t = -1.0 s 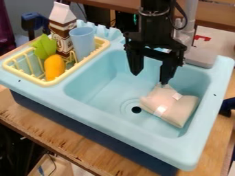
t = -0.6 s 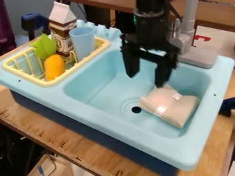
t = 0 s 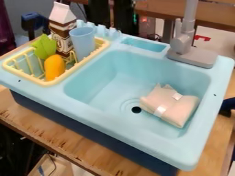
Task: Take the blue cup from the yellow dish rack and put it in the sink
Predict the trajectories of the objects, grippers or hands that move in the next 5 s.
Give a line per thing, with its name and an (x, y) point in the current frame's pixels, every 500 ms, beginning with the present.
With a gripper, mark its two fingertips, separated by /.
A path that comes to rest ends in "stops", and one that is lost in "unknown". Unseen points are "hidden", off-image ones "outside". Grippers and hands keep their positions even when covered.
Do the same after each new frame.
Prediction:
light blue cup: (83, 44) (83, 44) (83, 44) (83, 44) (85, 43) (84, 39) (96, 23) (109, 34) (121, 55) (126, 68) (129, 72)
black robot gripper: (102, 28)/(128, 35) (87, 23)/(108, 30) (84, 29)/(103, 38) (85, 35)/(103, 43) (89, 38)/(100, 46) (89, 36)/(94, 40) (100, 22)/(104, 24) (113, 34)/(117, 37) (126, 55)/(130, 58) (129, 66)/(136, 70) (128, 68)/(140, 72)

